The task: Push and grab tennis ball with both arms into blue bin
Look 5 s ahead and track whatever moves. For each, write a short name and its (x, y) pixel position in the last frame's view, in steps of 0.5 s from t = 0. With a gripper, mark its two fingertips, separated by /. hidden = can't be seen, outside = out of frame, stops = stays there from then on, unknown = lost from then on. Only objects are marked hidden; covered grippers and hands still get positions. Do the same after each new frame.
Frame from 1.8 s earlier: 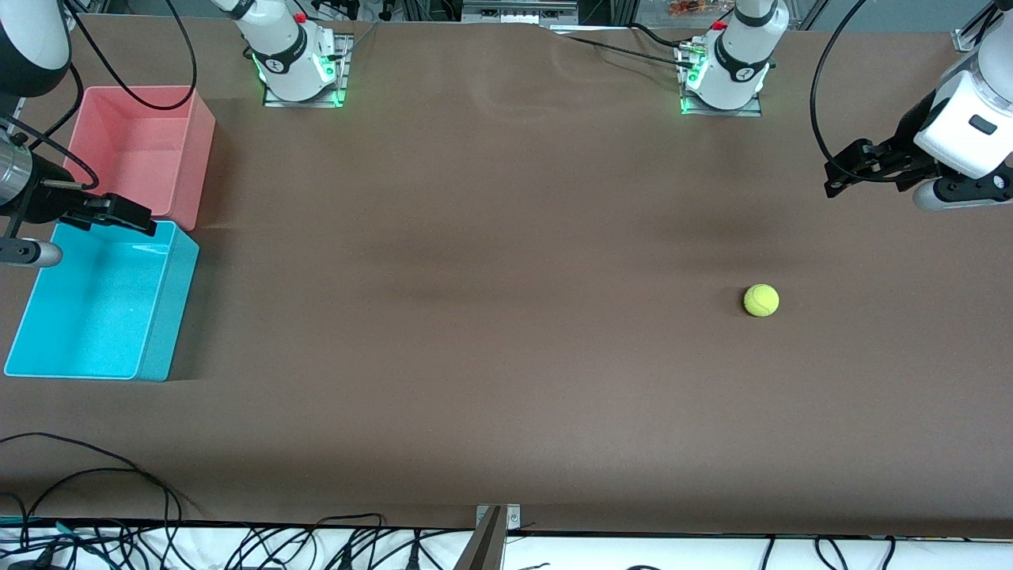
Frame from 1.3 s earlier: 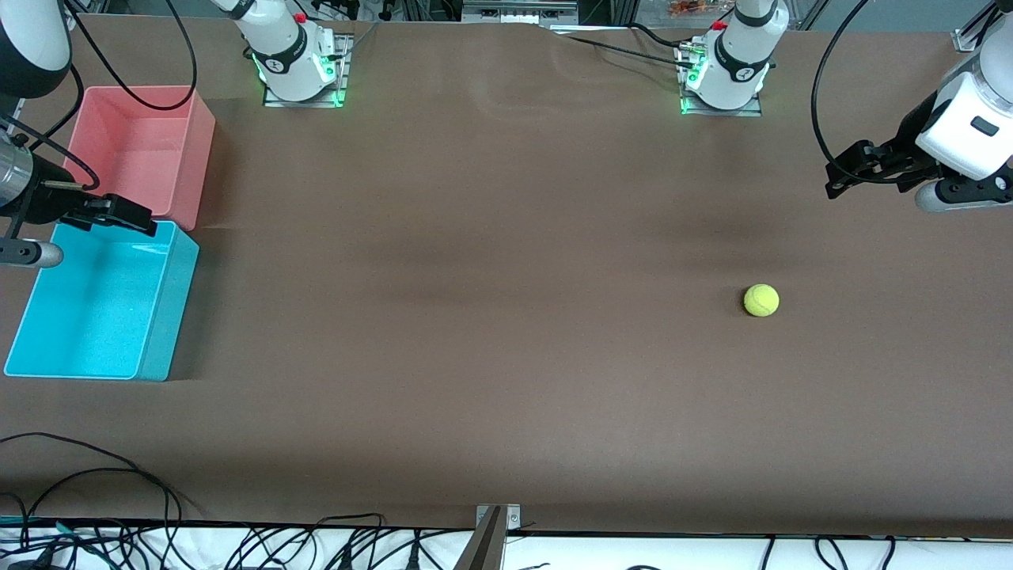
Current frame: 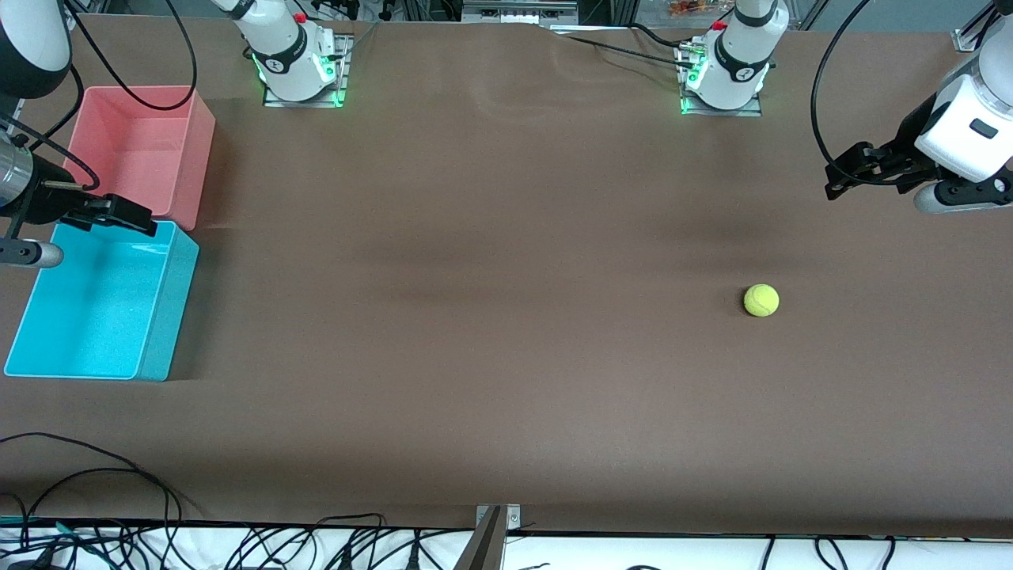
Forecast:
robot's left gripper: (831, 192)/(895, 186) (831, 192)/(895, 186) (831, 192)/(895, 186) (832, 192)/(896, 187) (832, 204)/(895, 198) (821, 223)/(881, 216) (828, 232)/(887, 224) (810, 260)/(864, 252) (784, 275)/(832, 268) (757, 283)/(798, 278) (764, 284)/(776, 283)

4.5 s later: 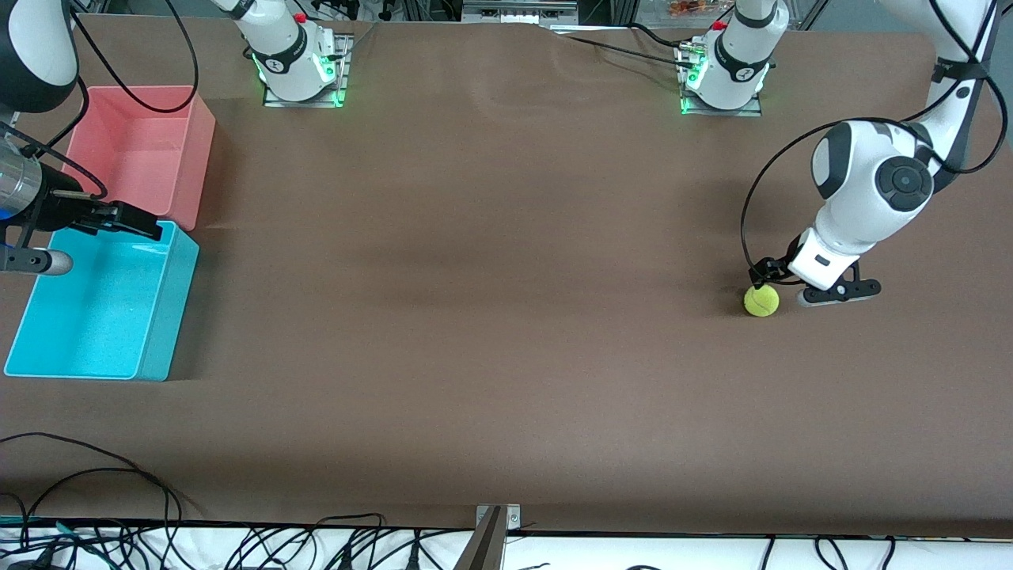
yellow tennis ball: (761, 299) (761, 299) (761, 299) (761, 299) (761, 299) (761, 299) (761, 299) (742, 291) (701, 273) (652, 241) (612, 205)
robot's left gripper: (757, 283)/(800, 277) (763, 284)/(777, 283) (785, 282)/(786, 283) (790, 287)/(790, 288) (795, 294)/(795, 294) (796, 309)/(796, 309) (792, 311)/(792, 311) (783, 312)/(783, 312) (704, 313)/(704, 314) (725, 328)/(726, 329) (743, 331)/(743, 331)
robot's right gripper: (98, 229)/(156, 234) (98, 229)/(156, 235) (98, 229)/(156, 235) (99, 230)/(157, 235) (101, 231)/(158, 236) (101, 231)/(158, 236) (101, 231)/(158, 236) (101, 231)/(158, 236) (100, 231)/(158, 236) (101, 231)/(158, 237) (174, 230)/(226, 230)

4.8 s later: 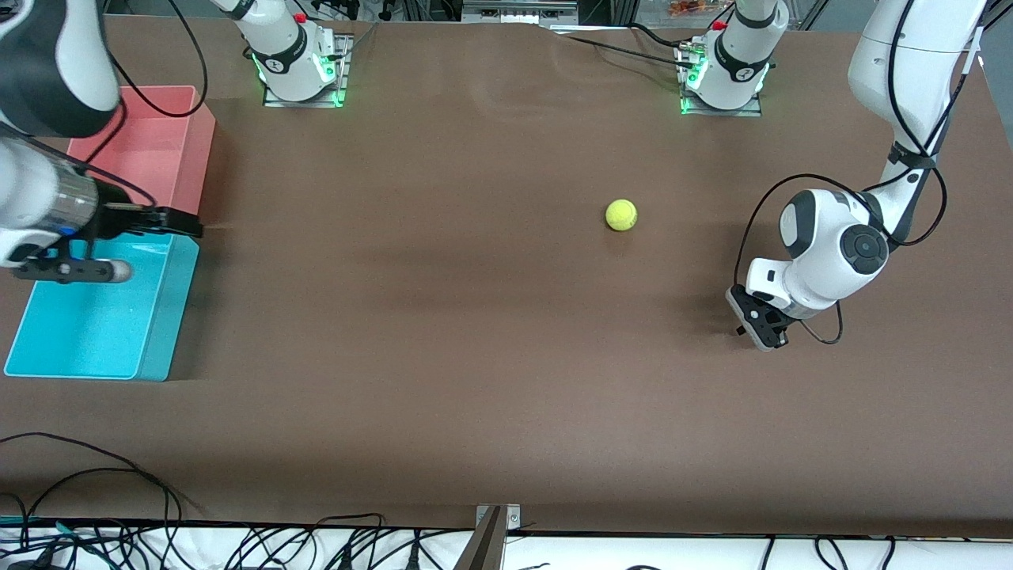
yellow tennis ball: (620, 214) (594, 185) (575, 163) (570, 150) stops
robot's left gripper: (742, 330)/(742, 331) (753, 318)/(759, 327) (774, 293)/(803, 328) (782, 275)/(819, 311) (825, 254)/(871, 287) (865, 239)/(917, 268) (884, 235)/(940, 261) (881, 232)/(939, 255) stops
robot's right gripper: (140, 229)/(194, 232) (264, 228)/(308, 223) (375, 213)/(418, 208) (464, 197)/(506, 194) (505, 170)/(547, 169) (554, 128)/(595, 125) (558, 139)/(598, 138) (541, 160)/(580, 163) (556, 143)/(595, 145) (555, 146)/(593, 149) (555, 150)/(588, 153)

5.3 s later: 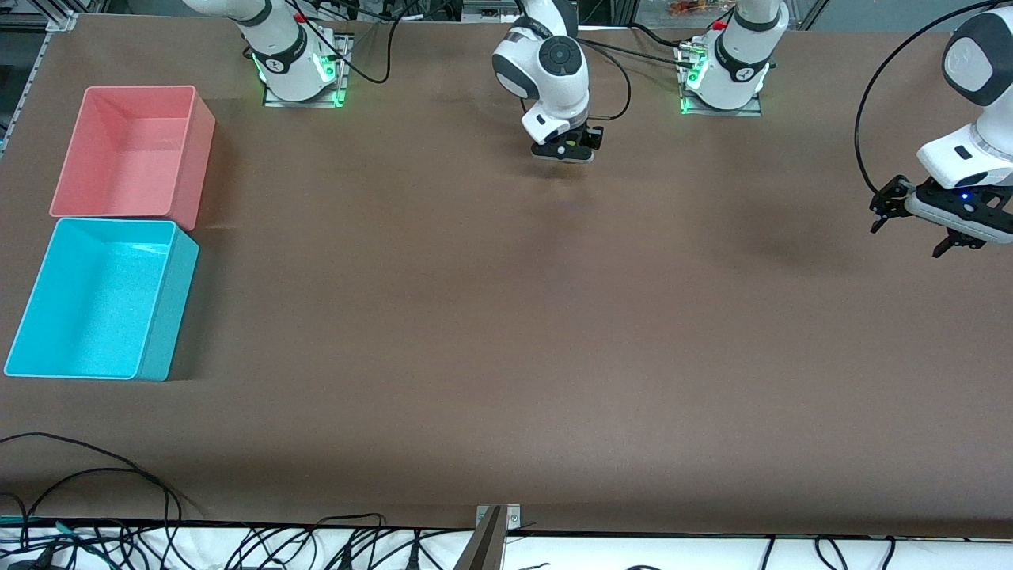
yellow tennis ball: (571, 147) (562, 170) (543, 198) (457, 250) (344, 277) (210, 277) (123, 280) (99, 287) (115, 302) (128, 316) (128, 316)
robot's left gripper: (876, 230)/(933, 252) (868, 225)/(925, 245) (857, 206)/(917, 216) (853, 181)/(915, 182) (852, 165)/(914, 162) (838, 164)/(898, 164) (837, 167)/(896, 166) (846, 174)/(908, 172) (849, 176)/(912, 174) (856, 182)/(921, 180) (850, 191)/(914, 189)
robot's right gripper: (559, 148)/(586, 151) (554, 167)/(580, 170) (531, 195)/(560, 198) (445, 247)/(476, 247) (327, 284)/(359, 284) (181, 288)/(215, 283) (88, 278)/(123, 270) (76, 296)/(108, 287) (86, 303)/(123, 292) (80, 307)/(123, 293) (65, 312)/(110, 292)

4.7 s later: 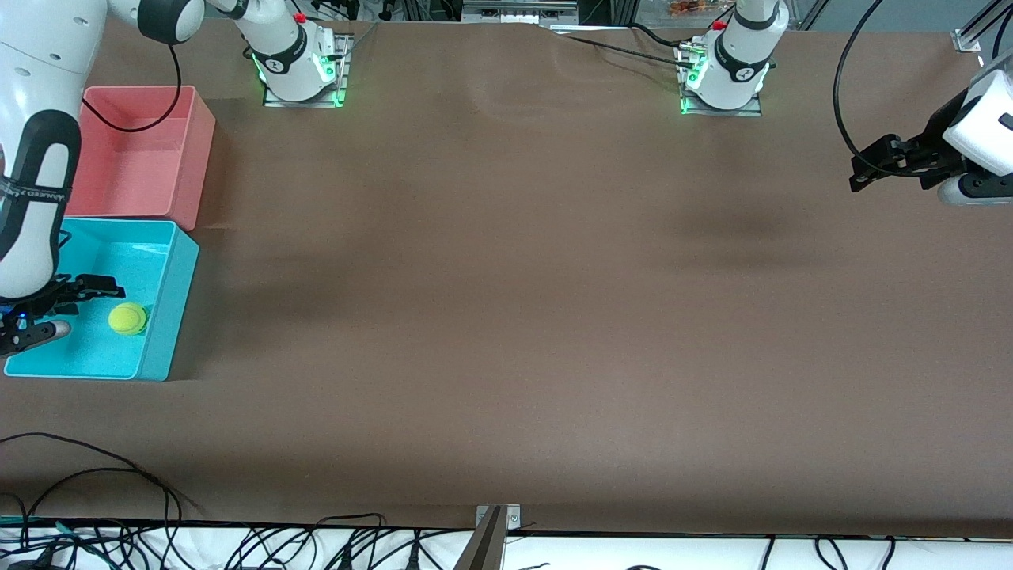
robot's right gripper: (78, 307)/(122, 292) (54, 313)/(100, 290) (43, 310)/(94, 279) (49, 272)/(107, 241) (78, 257)/(140, 246) (94, 238)/(153, 233) (109, 216)/(165, 214) (96, 219)/(151, 216) (110, 221)/(166, 218) (114, 218)/(170, 220) (87, 204)/(145, 211)

